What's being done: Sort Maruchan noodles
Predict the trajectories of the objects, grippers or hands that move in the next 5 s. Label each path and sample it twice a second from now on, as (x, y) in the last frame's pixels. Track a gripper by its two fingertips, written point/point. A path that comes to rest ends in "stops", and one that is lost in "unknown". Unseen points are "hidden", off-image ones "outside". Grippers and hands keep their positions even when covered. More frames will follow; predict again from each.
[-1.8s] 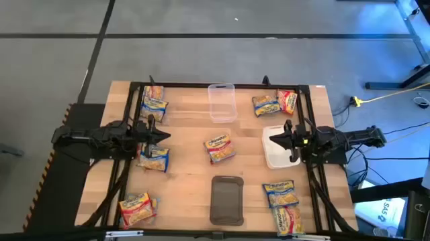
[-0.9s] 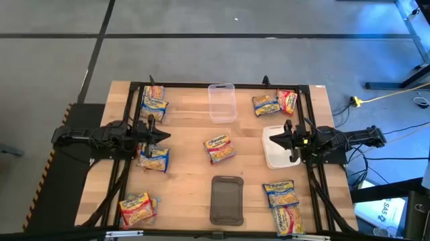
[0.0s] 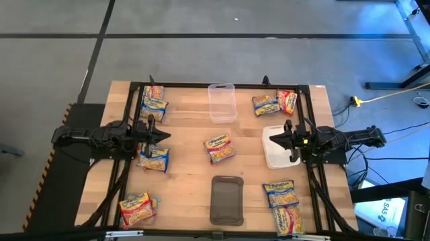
robot's left gripper: (171, 136)/(171, 136) (165, 128)/(165, 128) (164, 119)/(164, 119) (176, 122)/(176, 122) (202, 134)/(202, 134) (208, 144)/(208, 144) (206, 134)/(209, 138) (204, 134)/(207, 138) (211, 144)/(214, 147) (212, 149)/(214, 151) (215, 151)/(215, 151)
robot's right gripper: (270, 139)/(270, 139) (270, 139)/(270, 139) (271, 131)/(271, 131) (271, 127)/(271, 126) (264, 130)/(264, 130) (261, 135)/(261, 135) (261, 134)/(262, 130) (257, 132)/(260, 124) (243, 138)/(245, 130) (235, 146)/(237, 138) (234, 146)/(236, 138)

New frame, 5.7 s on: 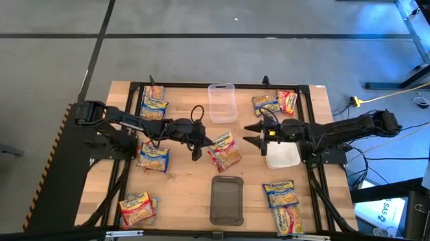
yellow and pink Maruchan packet: (222, 146) (223, 145) (224, 145) (225, 144) (224, 144) (224, 144) (222, 140) (221, 135) (222, 132) (222, 126) (222, 116)
robot's left gripper: (214, 144)/(214, 144) (215, 144)/(215, 144) (217, 142)/(217, 142) (217, 141)/(217, 142) (219, 134)/(219, 140) (224, 124)/(225, 131) (220, 128)/(221, 136) (217, 128)/(218, 137) (217, 128)/(217, 137) (217, 131)/(217, 136) (216, 126)/(217, 131)
robot's right gripper: (243, 138)/(244, 129) (237, 146)/(239, 136) (232, 150)/(232, 141) (230, 149)/(230, 144) (230, 147)/(230, 144) (230, 147)/(230, 144) (226, 141)/(226, 137) (225, 138)/(225, 134) (223, 135)/(223, 132) (223, 134)/(223, 130) (234, 134)/(235, 123)

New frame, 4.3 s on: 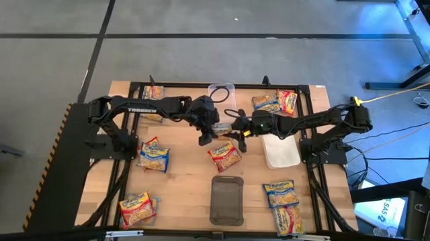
yellow and pink Maruchan packet: (222, 131) (222, 120) (222, 109) (222, 102) (222, 95) (221, 91) (219, 91) (217, 91) stops
robot's left gripper: (217, 130)/(218, 138) (217, 131)/(217, 135) (219, 108)/(219, 113) (221, 86)/(222, 91) (220, 88)/(220, 92) (216, 89)/(217, 93) (216, 89)/(217, 95) (217, 83)/(219, 89) (217, 82)/(219, 88) (221, 96)/(222, 103) (224, 130)/(225, 137)
robot's right gripper: (223, 134)/(223, 130) (223, 135)/(224, 127) (247, 129)/(250, 117) (248, 129)/(251, 118) (248, 129)/(252, 118) (248, 128)/(252, 118) (248, 128)/(252, 118) (247, 130)/(251, 119) (246, 130)/(250, 120) (246, 135)/(249, 125) (246, 153)/(247, 142)

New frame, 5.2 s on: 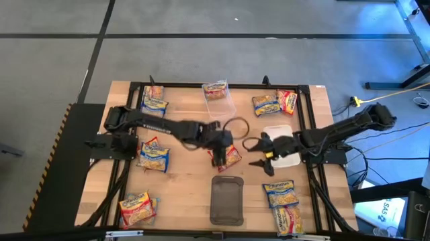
blue Maruchan packet: (280, 194) (280, 194) (280, 194) (280, 193) (276, 191) (269, 188) (262, 185) stops
robot's left gripper: (226, 144)/(227, 151) (233, 177)/(232, 186) (229, 187)/(229, 197) (225, 188)/(225, 197) (225, 186)/(225, 195) (228, 186)/(228, 195) (240, 179)/(240, 188) (255, 180)/(255, 188) (257, 176)/(257, 184) (254, 177)/(254, 185) (253, 179)/(252, 186)
robot's right gripper: (249, 165)/(248, 154) (262, 199)/(258, 187) (276, 215)/(274, 202) (287, 205)/(289, 193) (269, 192)/(272, 180) (249, 187)/(252, 176) (270, 192)/(274, 182) (273, 189)/(278, 183) (269, 183)/(275, 179) stops

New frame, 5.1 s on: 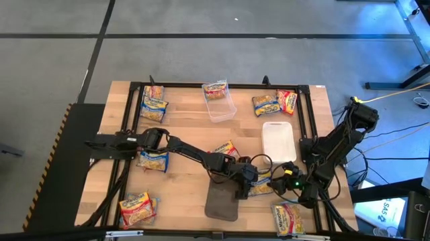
blue Maruchan packet: (259, 183) (258, 184) (257, 185) (257, 186) (258, 189) (259, 190) (257, 188) (250, 180) (239, 176) stops
robot's left gripper: (253, 179)/(253, 186) (254, 179)/(254, 187) (255, 179)/(254, 187) (255, 178)/(254, 186) (254, 174)/(253, 182) (236, 168)/(236, 177) (232, 171)/(232, 181) (231, 165)/(232, 174) (234, 166)/(234, 178) (236, 166)/(237, 178) (236, 173)/(235, 184)
robot's right gripper: (267, 184)/(272, 181) (261, 181)/(267, 178) (259, 182)/(263, 178) (261, 180)/(262, 179) (262, 186)/(263, 184) (263, 186)/(263, 186) (269, 187)/(269, 186) (259, 179)/(259, 178) (249, 176)/(249, 175) (248, 177)/(248, 175) (245, 172)/(245, 171)

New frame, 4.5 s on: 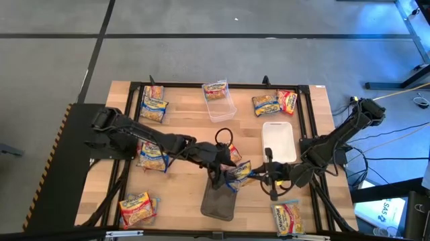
blue Maruchan packet: (239, 176) (237, 177) (235, 177) (229, 178) (226, 180) (223, 179) (221, 178) stops
robot's left gripper: (236, 166)/(237, 178) (236, 173)/(235, 184) (235, 176)/(234, 180) (221, 179)/(220, 183) (221, 178)/(220, 182) (221, 175)/(220, 178) (218, 174)/(217, 177) (218, 174)/(217, 178) (220, 170)/(219, 178) (227, 168)/(226, 176) (215, 160)/(215, 169)
robot's right gripper: (248, 177)/(248, 175) (245, 172)/(245, 171) (245, 177)/(244, 173) (263, 200)/(260, 191) (258, 199)/(257, 189) (258, 197)/(257, 188) stops

